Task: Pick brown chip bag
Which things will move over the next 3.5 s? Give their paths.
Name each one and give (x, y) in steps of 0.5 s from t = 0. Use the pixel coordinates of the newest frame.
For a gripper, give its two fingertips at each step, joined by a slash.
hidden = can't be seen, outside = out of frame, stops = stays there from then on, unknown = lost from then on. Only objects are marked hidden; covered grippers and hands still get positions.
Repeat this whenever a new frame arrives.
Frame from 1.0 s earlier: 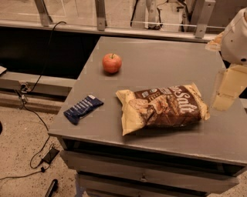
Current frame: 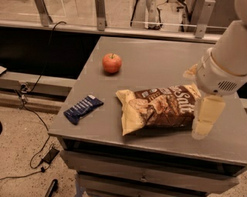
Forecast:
brown chip bag: (162, 109) (161, 108) (160, 107) (160, 105) (160, 105) (165, 100) (178, 87) (184, 69)
robot gripper: (185, 75)/(197, 137) (174, 94)/(183, 138) (171, 97)/(172, 124) (172, 98)/(172, 120) (172, 98)/(172, 119) (178, 90)/(177, 111) (195, 66)/(194, 87) (206, 45)/(202, 68)

